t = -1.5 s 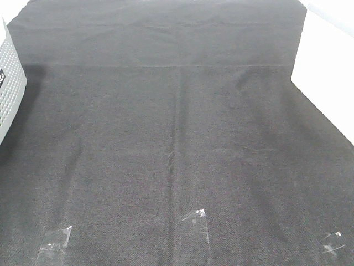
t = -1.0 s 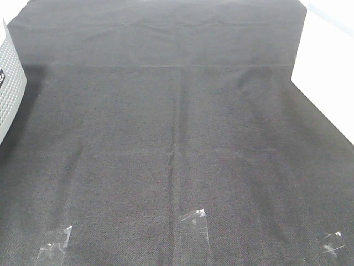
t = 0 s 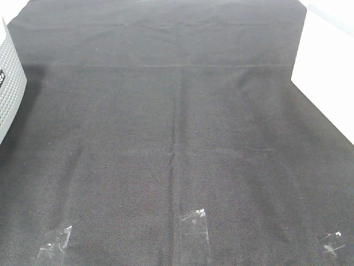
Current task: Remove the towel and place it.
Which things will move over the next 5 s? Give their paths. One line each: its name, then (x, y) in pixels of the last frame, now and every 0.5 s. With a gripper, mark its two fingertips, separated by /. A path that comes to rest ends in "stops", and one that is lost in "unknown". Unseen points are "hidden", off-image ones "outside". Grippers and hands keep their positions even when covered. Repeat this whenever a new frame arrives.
blue towel: hidden hidden hidden hidden hidden hidden hidden (49, 34) (61, 42) (65, 45) (67, 47)
right gripper: outside outside outside outside outside outside outside (337, 179)/(348, 139) (243, 109)/(267, 65) (195, 90)/(213, 57) (154, 80)/(169, 53)

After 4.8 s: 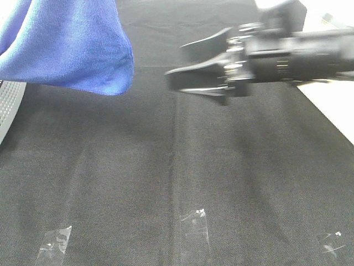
blue towel: (67, 47) (67, 47) (69, 48) (70, 48) (70, 48) (69, 51) (79, 48) (103, 37) (133, 43) (160, 49) (165, 49)
right gripper: (166, 79)/(181, 52) (136, 81)/(151, 53) (122, 66)/(135, 45) (98, 88)/(116, 61) (104, 83)/(111, 70) (108, 80)/(110, 77) (132, 75)/(133, 72) (176, 43)/(175, 40) outside outside outside

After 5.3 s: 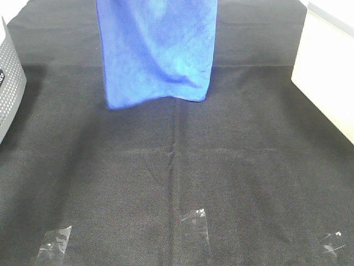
blue towel: (157, 49) (165, 40) (170, 40) (174, 40) (174, 40) (165, 40) (162, 41) (168, 41) (168, 43) (160, 48) (152, 53)

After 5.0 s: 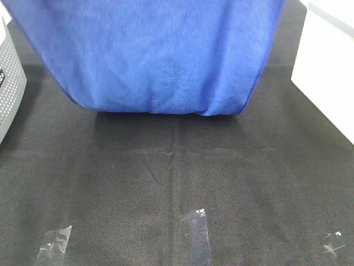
blue towel: (152, 53) (153, 69) (157, 117) (162, 161) (171, 185) (180, 192) (178, 193) (178, 194) (178, 194) (176, 193) (175, 193)
right gripper: outside outside outside (321, 168)/(319, 163) (315, 219)/(313, 214) outside outside outside outside outside outside

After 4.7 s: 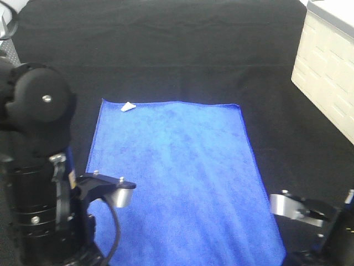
left gripper: outside outside outside outside outside (123, 217)/(86, 191) (80, 103)/(41, 98) (81, 92)/(47, 93) (92, 98)/(62, 99) (99, 108)/(70, 109) (106, 112)/(79, 112)
right gripper: outside outside outside outside outside (251, 205)/(290, 198) (249, 106)/(280, 107) (236, 85)/(263, 87) (238, 98)/(264, 100) (242, 112)/(266, 114) (240, 115)/(264, 118)

